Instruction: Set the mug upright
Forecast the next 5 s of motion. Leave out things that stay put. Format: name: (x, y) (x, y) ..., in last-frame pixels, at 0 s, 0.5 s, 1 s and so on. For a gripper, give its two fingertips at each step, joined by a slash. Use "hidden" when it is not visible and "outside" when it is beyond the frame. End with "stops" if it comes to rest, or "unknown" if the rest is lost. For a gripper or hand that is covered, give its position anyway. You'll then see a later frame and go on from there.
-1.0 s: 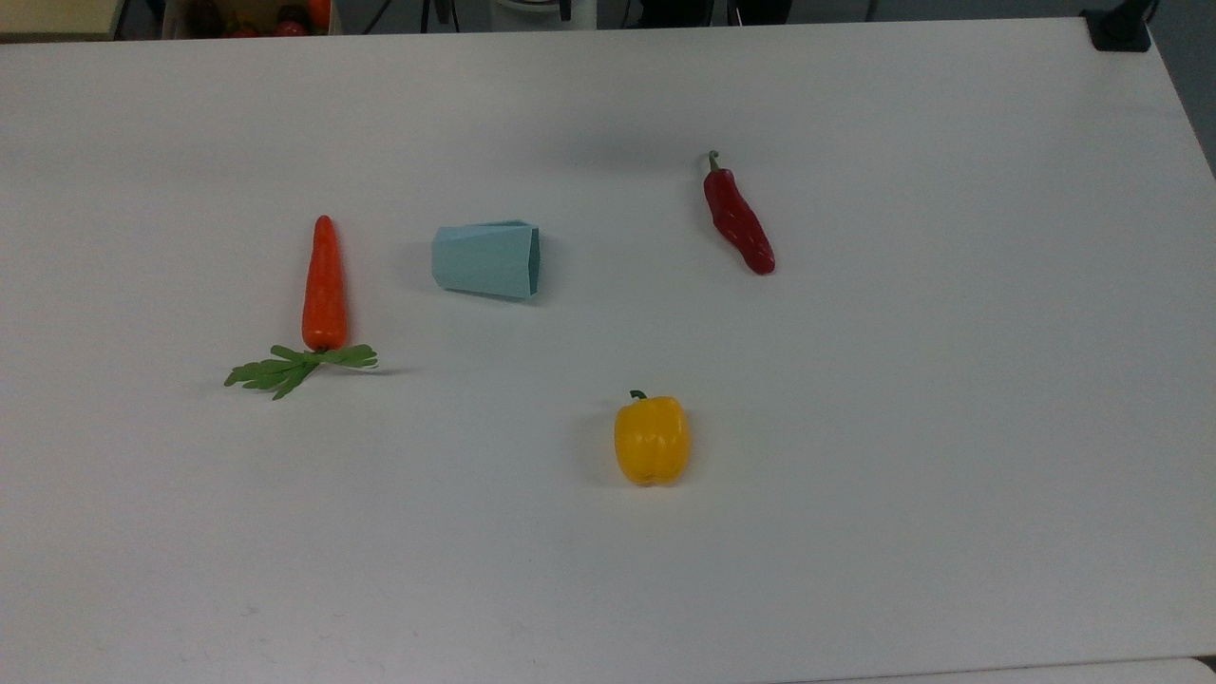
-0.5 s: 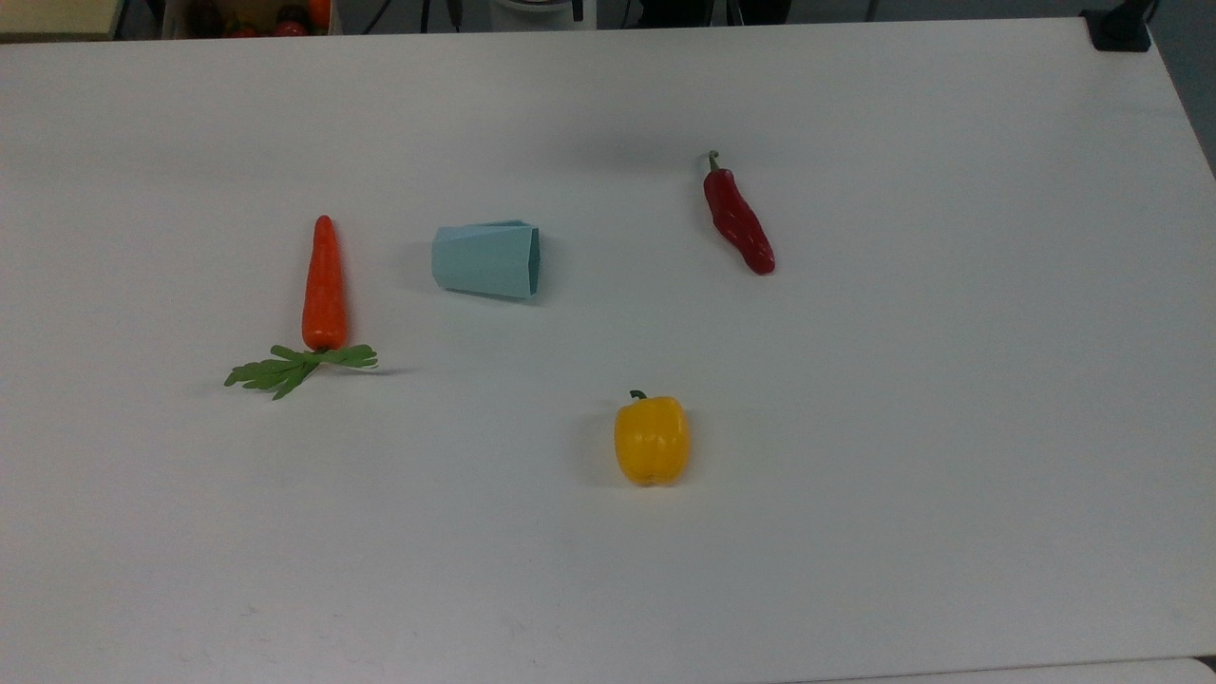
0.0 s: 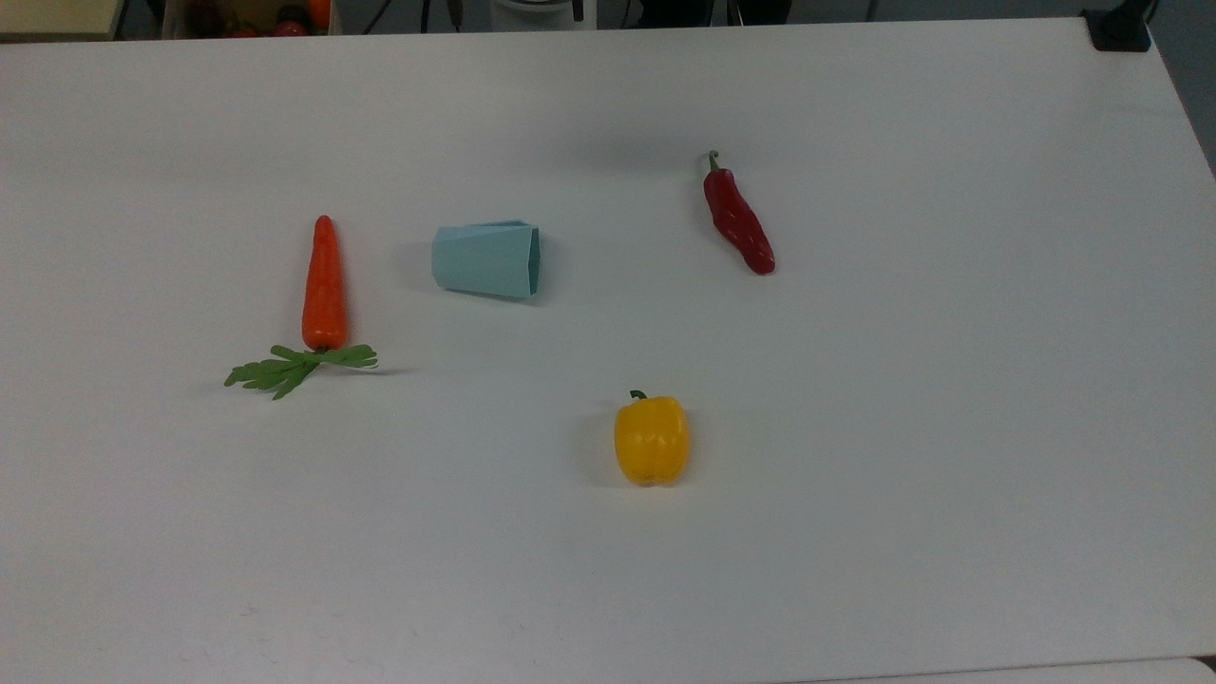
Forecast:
light blue hexagonal mug: (486, 258) (486, 258) (486, 258) (486, 258) (486, 258) (486, 258) (471, 257) (456, 251) (493, 218) (537, 161) (505, 186)
black two-finger gripper: outside outside (481, 70)/(593, 99) (506, 127)/(608, 161) (522, 214)/(606, 248) (485, 242)/(562, 275) (432, 239)/(509, 274) (435, 237)/(470, 255) (461, 217)/(491, 225) (494, 184)/(515, 178) (471, 216)/(487, 208)

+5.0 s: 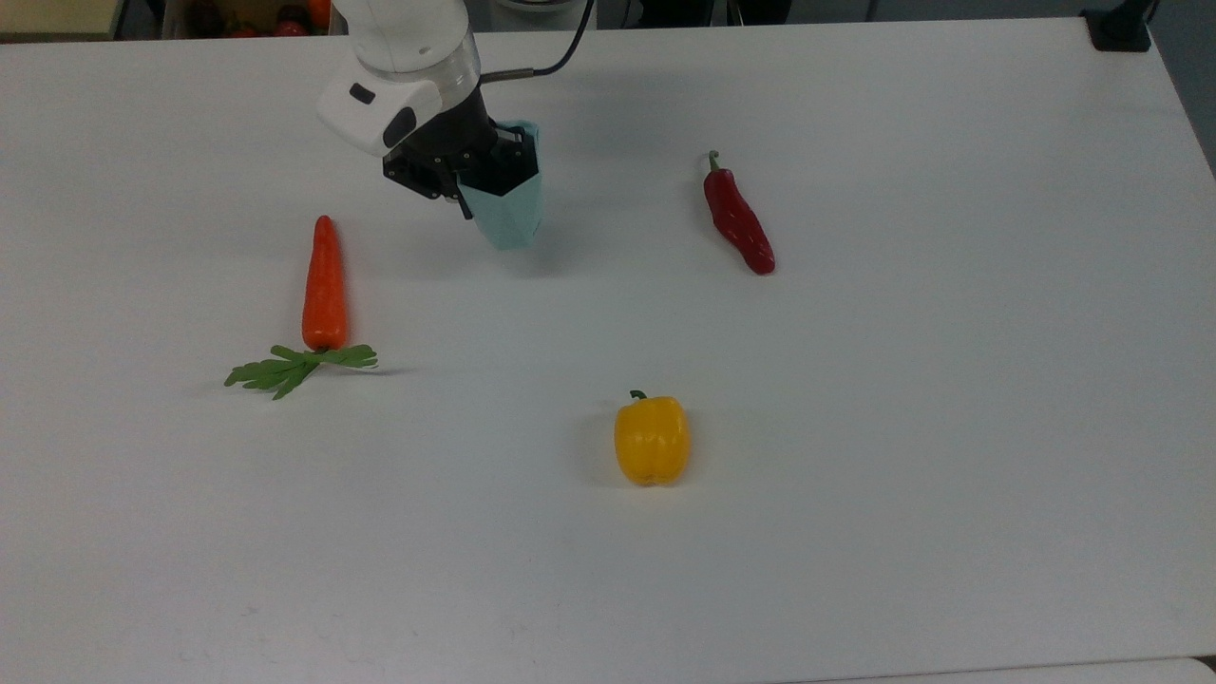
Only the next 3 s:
light blue hexagonal mug: (502, 188) (505, 225) (508, 236) stops
black two-finger gripper: (469, 218)/(484, 211) (474, 253)/(489, 246) (466, 266)/(505, 252) (444, 235)/(525, 212) (428, 144)/(532, 127) outside outside

